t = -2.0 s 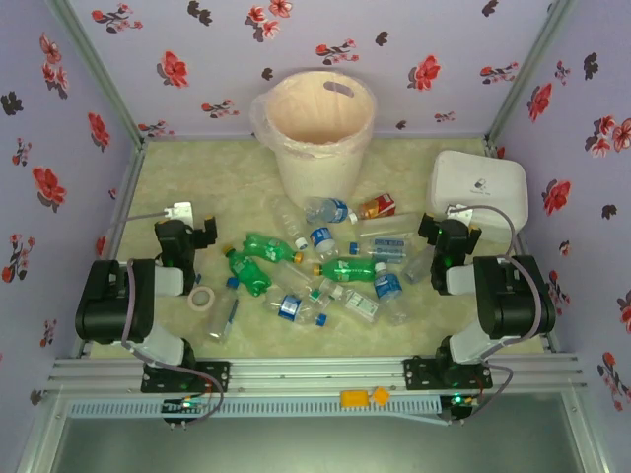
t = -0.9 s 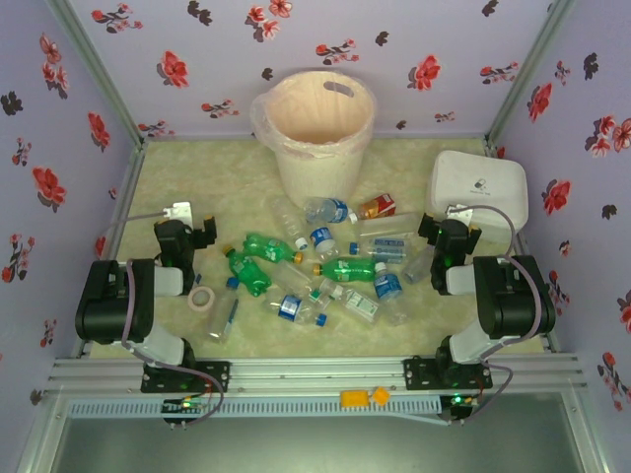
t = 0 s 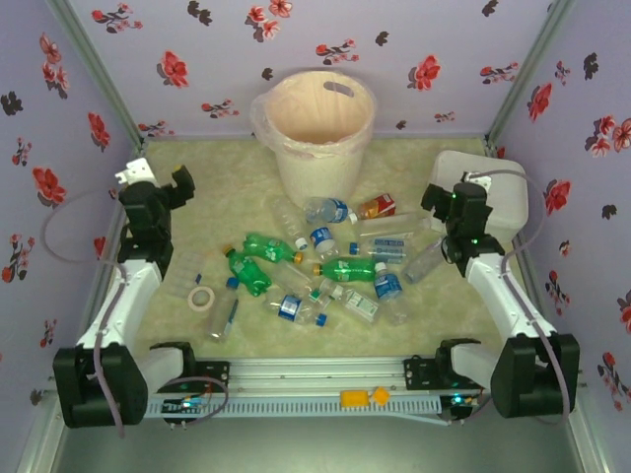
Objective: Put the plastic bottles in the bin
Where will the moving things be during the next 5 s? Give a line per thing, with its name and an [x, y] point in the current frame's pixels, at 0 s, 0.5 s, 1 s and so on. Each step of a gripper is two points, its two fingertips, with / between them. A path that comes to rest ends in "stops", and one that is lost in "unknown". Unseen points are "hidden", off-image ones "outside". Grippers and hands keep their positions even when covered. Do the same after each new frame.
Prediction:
clear bottle with white cap: [426, 260] [426, 260] [428, 262] [432, 257] [437, 241] [404, 168] [354, 106] [321, 109] hidden hidden hidden
robot's left gripper: [140, 184]/[177, 169] [223, 224]/[252, 210] [223, 232]/[255, 218] [196, 237]/[226, 220] [212, 228]/[241, 213] [228, 225]/[254, 211] [229, 234]/[255, 223] [226, 243]/[253, 232] [217, 249]/[247, 239] [212, 288]/[246, 280] [204, 311]/[241, 304]
robot's right gripper: [437, 190]/[471, 204] [420, 233]/[450, 252] [423, 249]/[447, 270] [427, 258]/[443, 274] [437, 248]/[449, 259] [399, 175]/[412, 182] [338, 87]/[351, 92] [303, 99]/[332, 108] [321, 102]/[354, 107] [361, 191]/[394, 194] [368, 225]/[400, 233]

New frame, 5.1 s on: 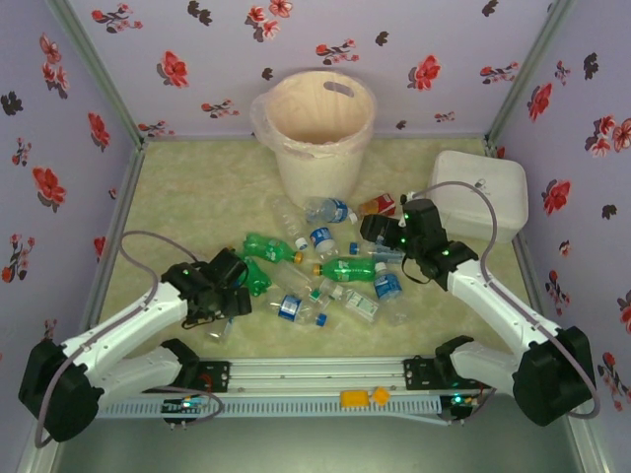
clear bottle with blue cap: [224, 311] [233, 310] [234, 309] [229, 277] [220, 225] [262, 135] [297, 94] [306, 97] hidden hidden hidden
robot's left gripper: [205, 313]/[241, 306] [215, 315]/[247, 310] [221, 317]/[248, 312] [221, 303]/[236, 298] [218, 225]/[233, 221] [256, 126]/[273, 126] [298, 96]/[313, 98] [284, 100]/[320, 101] [270, 103]/[306, 106] [255, 186]/[284, 182] [309, 228]/[330, 218]
robot's right gripper: [368, 223]/[399, 230] [366, 220]/[396, 229] [368, 225]/[399, 234] [367, 229]/[398, 239] [366, 230]/[397, 239] [368, 231]/[399, 240] [371, 236]/[402, 246] [376, 239]/[408, 247] [378, 242]/[411, 250] [376, 273]/[403, 279] [383, 287]/[408, 294]

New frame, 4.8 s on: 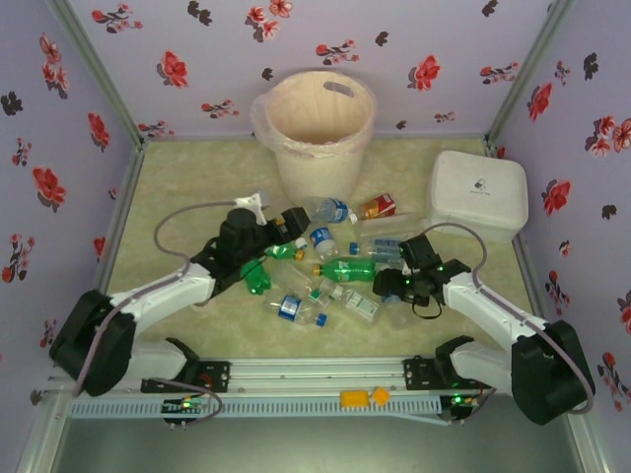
blue-label bottle with white cap: [391, 298] [397, 300] [400, 287] [389, 197] [346, 93] [315, 99] [319, 122] [319, 133] stops
robot's left gripper: [284, 221]/[307, 212] [314, 233]/[336, 224] [291, 234]/[316, 226] [265, 236]/[291, 226] [245, 256]/[271, 246] [235, 267]/[261, 255] [223, 268]/[251, 255] [219, 264]/[248, 249] [225, 265]/[257, 250] [233, 270]/[262, 256] [240, 267]/[254, 259]
robot's right gripper: [380, 287]/[405, 294] [389, 289]/[412, 295] [393, 278]/[411, 282] [379, 188]/[397, 191] [337, 83]/[353, 87] [303, 88]/[323, 94] [308, 79]/[338, 85] [347, 129]/[381, 133] [372, 195]/[407, 202] [378, 227]/[411, 237] [371, 221]/[403, 231]

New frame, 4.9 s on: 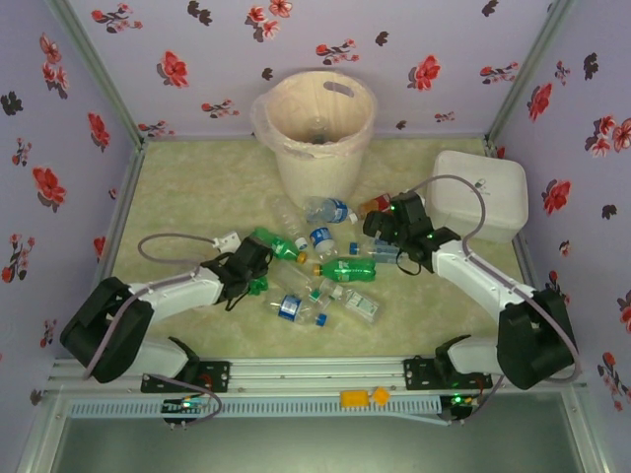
green bottle with yellow cap: [250, 268] [245, 256] [241, 177] [287, 116] [316, 90] [317, 106] hidden hidden hidden hidden hidden
robot's left gripper: [240, 267]/[256, 259] [235, 253]/[249, 246] [230, 175]/[248, 172] [282, 91]/[302, 93] [311, 87]/[328, 90] [300, 98]/[332, 101] [293, 95]/[328, 100] [265, 190]/[295, 191] [248, 238]/[274, 226] [249, 239]/[273, 224] [247, 234]/[271, 219]
robot's right gripper: [373, 222]/[405, 232] [367, 218]/[397, 228] [364, 223]/[393, 232] [366, 227]/[397, 234] [369, 227]/[399, 232] [375, 230]/[407, 236] [394, 232]/[424, 247] [388, 233]/[418, 247] [349, 214]/[376, 226] [352, 211]/[383, 216] [357, 228]/[388, 232]

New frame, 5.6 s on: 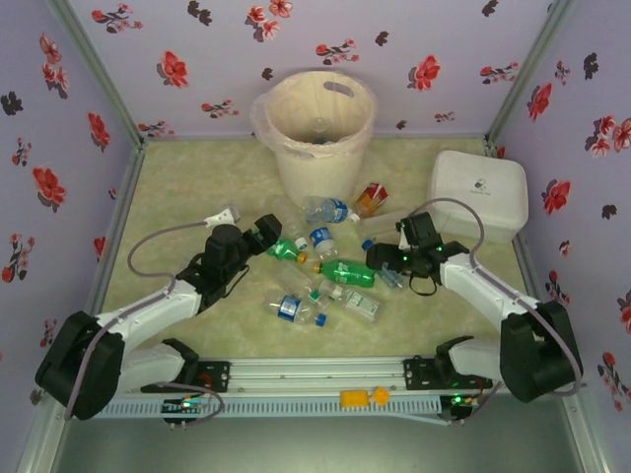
pale-blue-label bottle with blue cap: [385, 266] [389, 264] [394, 260] [397, 235] [381, 162] [341, 111] [321, 121] [317, 141] stops
robot's left gripper: [251, 233]/[275, 218] [256, 214]/[280, 201] [251, 231]/[276, 217] [254, 232]/[278, 218] [243, 240]/[266, 225] [222, 250]/[244, 234] [213, 260]/[239, 242] [229, 252]/[256, 233] [252, 249]/[275, 226] [261, 257]/[282, 232] [263, 257]/[279, 238]
robot's right gripper: [373, 259]/[404, 264] [379, 270]/[408, 275] [383, 273]/[406, 277] [388, 255]/[406, 259] [369, 168]/[385, 171] [329, 104]/[345, 107] [305, 96]/[337, 101] [342, 128]/[379, 129] [377, 208]/[415, 209] [383, 215]/[420, 218] [380, 213]/[416, 219]

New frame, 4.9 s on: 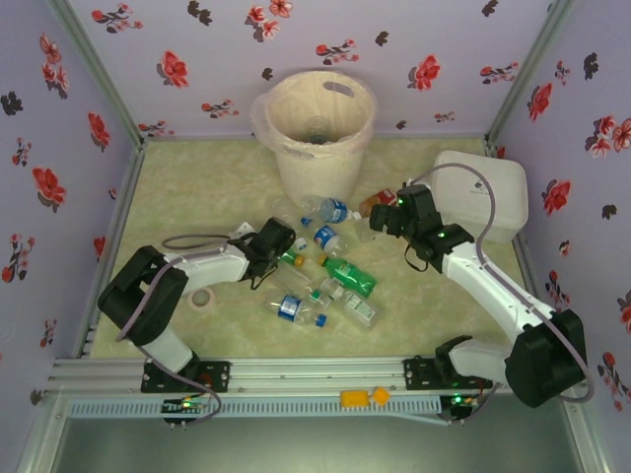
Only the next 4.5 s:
green bottle with yellow cap: [275, 250] [263, 241] [237, 216] [236, 156] [284, 96] hidden hidden hidden hidden [319, 141]
robot's left gripper: [263, 259]/[280, 238] [257, 249]/[267, 233] [228, 221]/[240, 206] [215, 159]/[233, 150] [276, 81]/[295, 78] [313, 89]/[331, 88] [306, 87]/[341, 88] [279, 128]/[315, 136] [248, 236]/[277, 229] [228, 229]/[256, 215]
robot's right gripper: [381, 212]/[416, 218] [379, 213]/[414, 219] [370, 213]/[404, 218] [358, 221]/[389, 224] [359, 229]/[389, 231] [368, 236]/[398, 240] [375, 235]/[405, 243] [382, 223]/[409, 241] [387, 212]/[409, 236] [383, 213]/[403, 238]

